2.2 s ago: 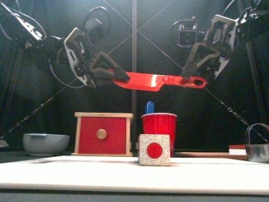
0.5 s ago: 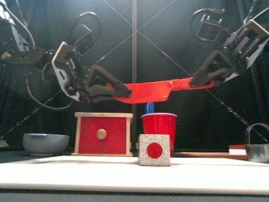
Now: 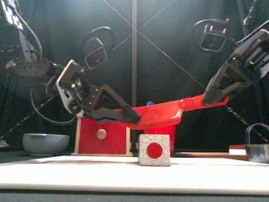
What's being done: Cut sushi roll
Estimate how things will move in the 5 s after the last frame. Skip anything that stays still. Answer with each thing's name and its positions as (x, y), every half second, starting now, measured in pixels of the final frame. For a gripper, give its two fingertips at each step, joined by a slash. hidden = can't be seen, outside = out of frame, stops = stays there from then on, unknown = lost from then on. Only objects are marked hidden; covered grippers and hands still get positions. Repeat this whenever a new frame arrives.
red plastic knife: (166, 113) (164, 120) (162, 118) (161, 121) (160, 124) (160, 135) (160, 140) (159, 122) (160, 121) (162, 120) (163, 121)
robot's left gripper: (127, 123)/(127, 120) (124, 129)/(124, 127) (122, 124)/(122, 121) (122, 127)/(122, 124) (122, 128)/(122, 125) (116, 143)/(115, 142) (114, 146)/(113, 145) (117, 124)/(116, 121) (114, 129)/(113, 126) stops
robot's right gripper: (213, 93)/(211, 96) (211, 104)/(209, 106) (209, 102)/(206, 104) (206, 109)/(204, 111) (205, 109)/(203, 111) (209, 126)/(207, 127) (209, 132)/(208, 133) (207, 105)/(205, 106) (212, 104)/(209, 106) (215, 106)/(212, 108) (216, 108)/(214, 110)

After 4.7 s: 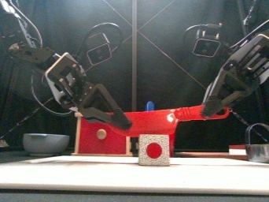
red plastic knife: (162, 120) (163, 121) (164, 121) (164, 121) (164, 124) (165, 131) (166, 138) (167, 127) (168, 112) (169, 115) (171, 124)
robot's left gripper: (114, 130)/(113, 127) (114, 129)/(112, 126) (116, 126)/(114, 123) (114, 128)/(113, 125) (112, 135)/(111, 132) (112, 138)/(111, 135) (110, 153)/(107, 151) (114, 131)/(112, 127) (113, 113)/(110, 107) (112, 122)/(108, 117) (111, 129)/(107, 125)
robot's right gripper: (215, 106)/(212, 108) (216, 108)/(214, 110) (217, 108)/(215, 110) (218, 113)/(216, 115) (214, 111)/(212, 112) (212, 112)/(210, 114) (225, 134)/(222, 135) (221, 113)/(218, 115) (226, 95)/(223, 97) (231, 102)/(228, 104) (232, 105)/(229, 107)

